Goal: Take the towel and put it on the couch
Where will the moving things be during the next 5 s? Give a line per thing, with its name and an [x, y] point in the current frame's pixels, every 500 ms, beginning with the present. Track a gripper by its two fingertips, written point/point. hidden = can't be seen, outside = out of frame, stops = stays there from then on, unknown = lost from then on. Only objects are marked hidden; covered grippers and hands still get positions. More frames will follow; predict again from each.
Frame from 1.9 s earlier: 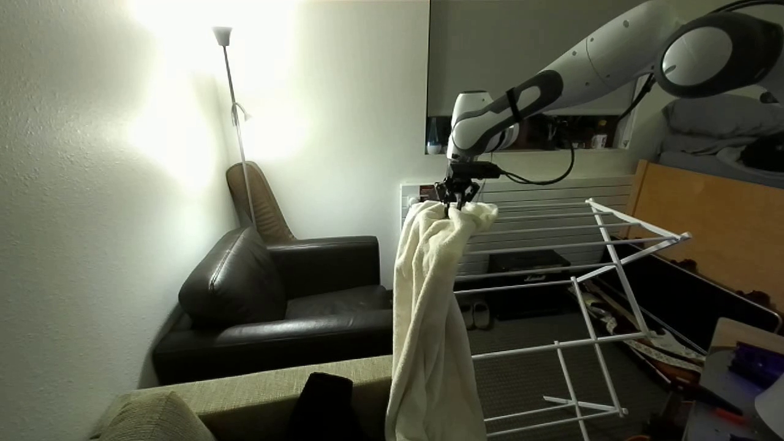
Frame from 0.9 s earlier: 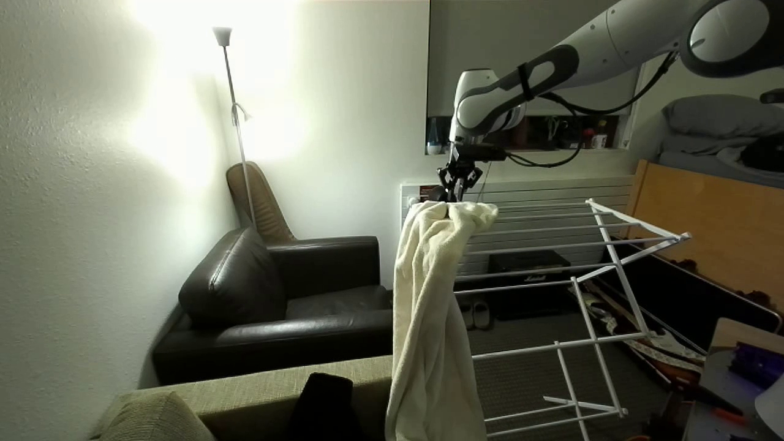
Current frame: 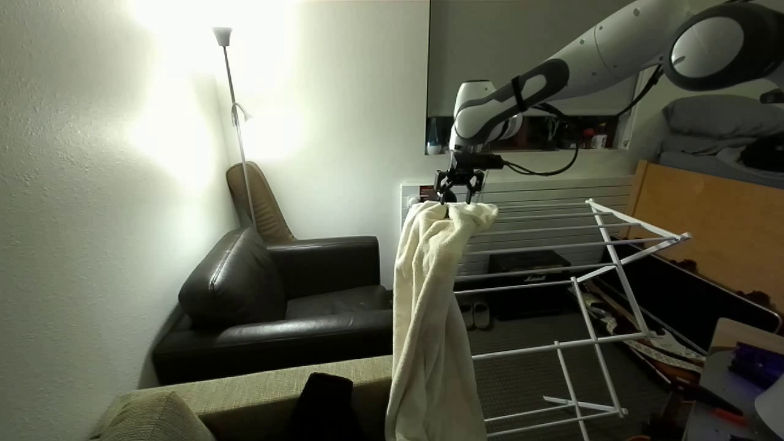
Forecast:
cream towel: [434, 331] [434, 331] [434, 331] [433, 331] [433, 331] [431, 329] [427, 323] [423, 317] [418, 317] [411, 324] [410, 330]
gripper: [467, 203]/[443, 204] [459, 211]/[433, 210] [446, 217]/[426, 216] [441, 216]/[433, 216] [438, 215]/[436, 215] [433, 201]/[431, 200] [416, 182]/[414, 182] [404, 183]/[402, 183] [394, 194]/[392, 195] [382, 209]/[381, 210] [375, 219]/[373, 220]

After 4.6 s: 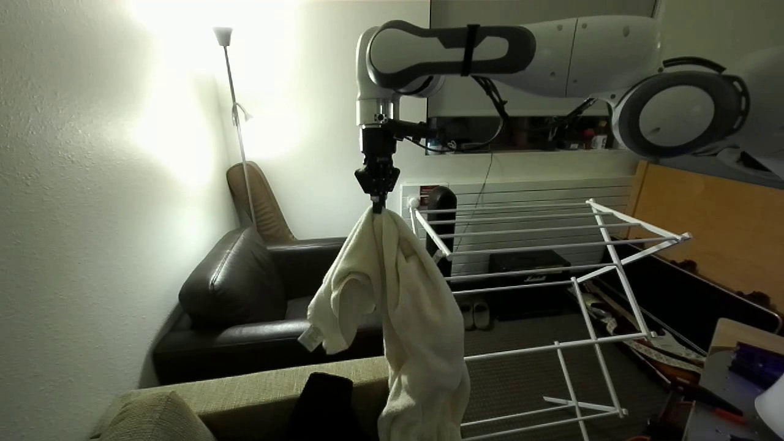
cream towel: [409, 326] [410, 330] [412, 330] [413, 330] [412, 338] [400, 353] [393, 364] [400, 371] [406, 378] [409, 383] [412, 387]
gripper: [381, 212]/[379, 212] [376, 221]/[374, 222] [385, 221]/[384, 222] [387, 218]/[386, 218] [385, 230]/[384, 231] [378, 255]/[378, 255] [376, 270]/[377, 271] [387, 282]/[389, 282] [397, 291]/[399, 291] [402, 300]/[405, 300] [409, 307]/[411, 306]

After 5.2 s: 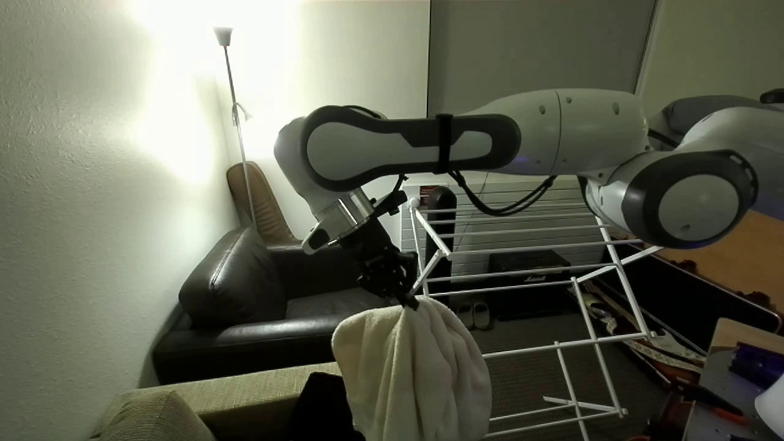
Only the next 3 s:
cream towel: [413, 388] [408, 390] [393, 384] [389, 399] [390, 423] stops
gripper: [412, 308]/[415, 307] [405, 308]/[407, 307] [377, 301]/[380, 301] [370, 299]/[373, 299] [366, 289]/[383, 288] [374, 266]/[400, 272] [384, 261]/[403, 269]

